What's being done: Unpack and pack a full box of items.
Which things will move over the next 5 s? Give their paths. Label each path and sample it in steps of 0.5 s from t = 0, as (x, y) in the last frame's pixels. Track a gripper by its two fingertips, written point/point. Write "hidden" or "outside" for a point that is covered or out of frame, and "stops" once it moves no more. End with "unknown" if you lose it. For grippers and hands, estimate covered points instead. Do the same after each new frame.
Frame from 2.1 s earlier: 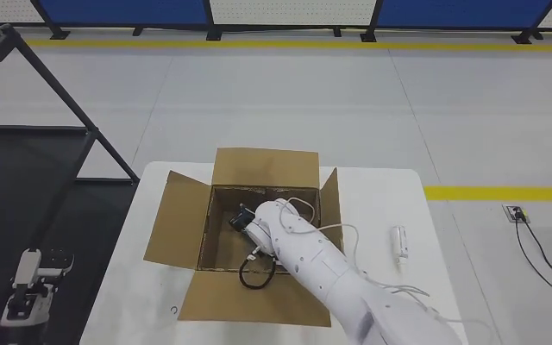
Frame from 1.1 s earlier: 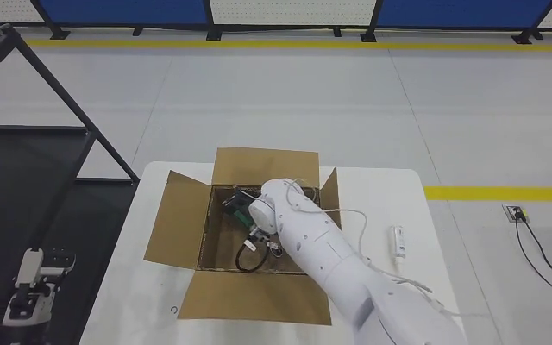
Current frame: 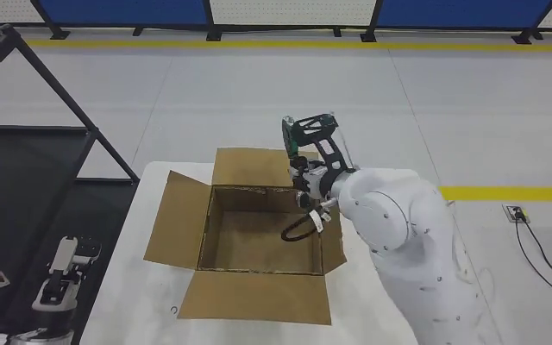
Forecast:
green-handled ratchet wrench: (296, 161) (379, 188) (381, 231) (375, 242) (372, 245) stops
robot's left gripper: (85, 238)/(68, 240) (94, 235)/(81, 236) (102, 232)/(92, 232) (100, 235)/(92, 235) (102, 236)/(95, 237) (114, 238)/(121, 246) (122, 241)/(132, 252) (66, 235)/(54, 234) (45, 234)/(24, 226) (49, 234)/(27, 227) (51, 237)/(26, 231)
robot's right gripper: (290, 170)/(293, 169) (387, 184)/(390, 185) (376, 237)/(378, 238) (368, 250)/(372, 251) (361, 243)/(379, 245) (349, 211)/(379, 213) (340, 207)/(388, 211) (349, 201)/(365, 206) (341, 216)/(342, 216) (317, 229)/(317, 229) (338, 213)/(338, 214)

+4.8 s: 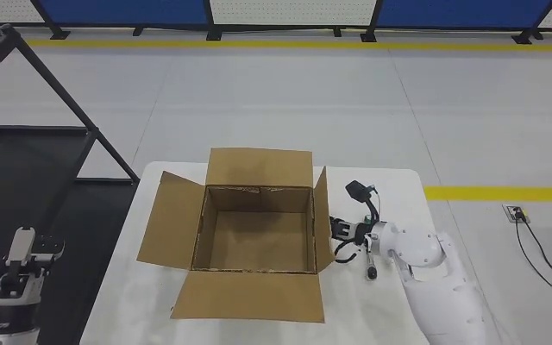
green-handled ratchet wrench: (370, 248) (370, 248) (370, 248) (370, 248) (370, 248) (370, 248) (371, 247) (376, 232) (388, 190) (329, 172) (281, 192)
robot's left gripper: (47, 237)/(24, 230) (61, 232)/(38, 226) (67, 229)/(47, 223) (67, 229)/(47, 223) (63, 231)/(40, 226) (57, 233)/(30, 229) (54, 234)/(25, 231) (50, 233)/(21, 229) (51, 229)/(23, 225) (39, 233)/(9, 228) (31, 238)/outside
robot's right gripper: (316, 225)/(317, 225) (362, 221)/(371, 223) (366, 234)/(384, 239) (363, 244)/(378, 248) (362, 247)/(375, 249) (359, 247)/(375, 250) (365, 246)/(374, 248) (369, 237)/(371, 237) (399, 179)/(400, 180) (341, 156)/(342, 157) (260, 203)/(262, 202)

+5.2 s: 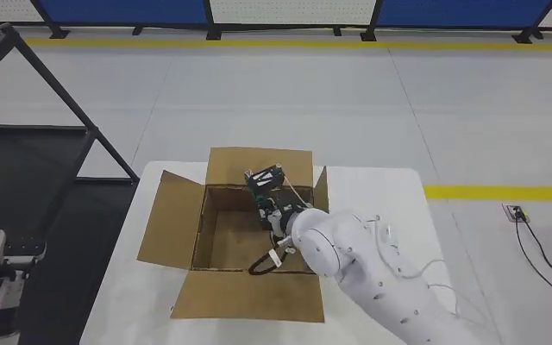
green-handled ratchet wrench: (265, 210) (263, 217) (260, 230) hidden hidden hidden hidden hidden (267, 243) stops
robot's left gripper: (28, 239)/outside (28, 240)/outside (23, 242)/outside (15, 244)/outside (12, 244)/outside (14, 243)/outside (24, 241)/outside (43, 237)/(15, 234) (51, 236)/(26, 233) (59, 238)/(39, 236) (58, 238)/(39, 237)
robot's right gripper: (262, 212)/(264, 211) (261, 215)/(263, 214) (256, 235)/(257, 234) (261, 233)/(262, 231) (265, 243)/(266, 241) (260, 249)/(271, 232) (237, 233)/(250, 214) (254, 235)/(290, 195) (347, 217)/(408, 208) (367, 240)/(415, 241) (371, 245)/(409, 248)

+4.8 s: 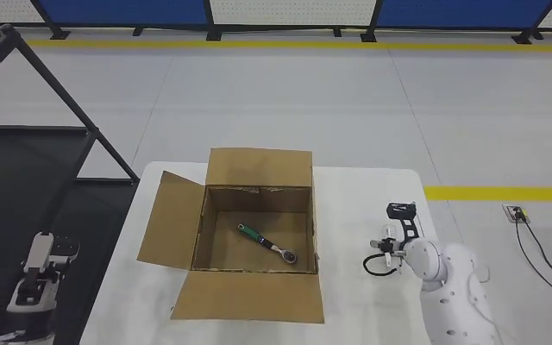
small white bottle: (391, 245) (387, 233) (373, 187) hidden hidden hidden hidden hidden hidden hidden hidden
clear plastic strip: hidden hidden hidden hidden hidden hidden hidden hidden (218, 225) (217, 224) (211, 234)
robot's left gripper: (61, 238)/(43, 236) (50, 239)/(28, 239) (53, 238)/(31, 238) (24, 251)/outside (23, 254)/outside (21, 254)/outside (25, 252)/outside (25, 251)/outside (23, 252)/outside (24, 251)/outside (37, 245)/(7, 244)
robot's right gripper: (368, 243)/(412, 245) (382, 237)/(392, 238) (339, 178)/(353, 174) (220, 220)/(228, 208) (254, 228)/(260, 220) (263, 232)/(270, 224) (252, 222)/(259, 214) (255, 233)/(265, 218) (254, 241)/(273, 215) (248, 241)/(276, 203) (246, 232)/(279, 191)

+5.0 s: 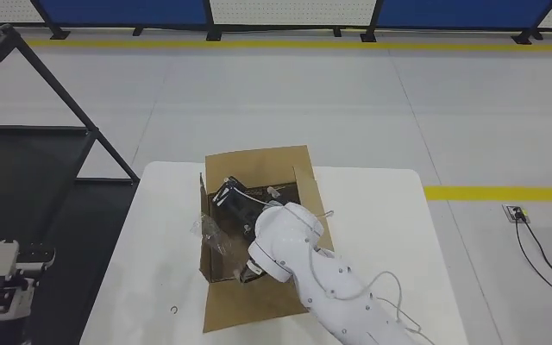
clear plastic strip: (211, 234) (216, 239) (214, 248) (176, 243) (134, 228) hidden hidden hidden hidden hidden hidden
robot's left gripper: (37, 245)/(7, 244) (32, 243)/outside (31, 242)/outside (24, 244)/outside (8, 253)/outside (5, 258)/outside (14, 259)/outside (63, 250)/(37, 258) (81, 249)/(60, 258) (138, 281)/(140, 305) (139, 291)/(174, 319)
robot's right gripper: (246, 232)/(279, 191) (228, 248)/(259, 197) (206, 253)/(240, 194) (178, 247)/(214, 182) (149, 230)/(178, 167) (132, 231)/(150, 178) (138, 199)/(154, 167) (241, 214)/(290, 166) (274, 212)/(323, 174) (336, 220)/(366, 202) (337, 223)/(370, 203)

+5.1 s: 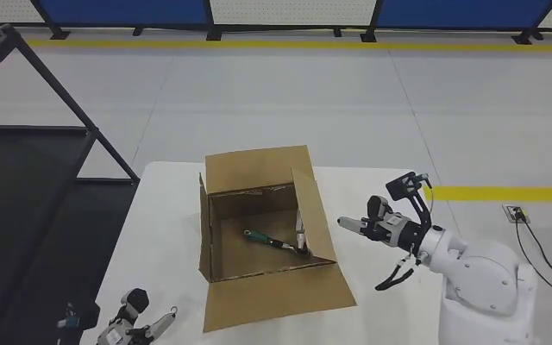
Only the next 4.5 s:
cardboard box: (263, 233) (263, 232) (264, 231) (264, 229) (264, 227) (264, 226) (262, 222) stops
robot's left gripper: (139, 291)/(173, 318) (161, 278)/(206, 311) (174, 267)/(217, 295) (160, 256)/(205, 275) (147, 249)/(192, 264) (169, 255)/(208, 279) (162, 238)/(203, 255) (109, 255)/(145, 271) (96, 230)/(137, 239) (110, 222)/(147, 230)
robot's right gripper: (337, 223)/(370, 203) (332, 221)/(364, 202) (324, 227)/(356, 206) (306, 230)/(339, 205) (286, 235)/(320, 207) (292, 222)/(327, 198) (295, 226)/(327, 198) (289, 219)/(321, 194) (278, 228)/(307, 200) (277, 225)/(305, 201)

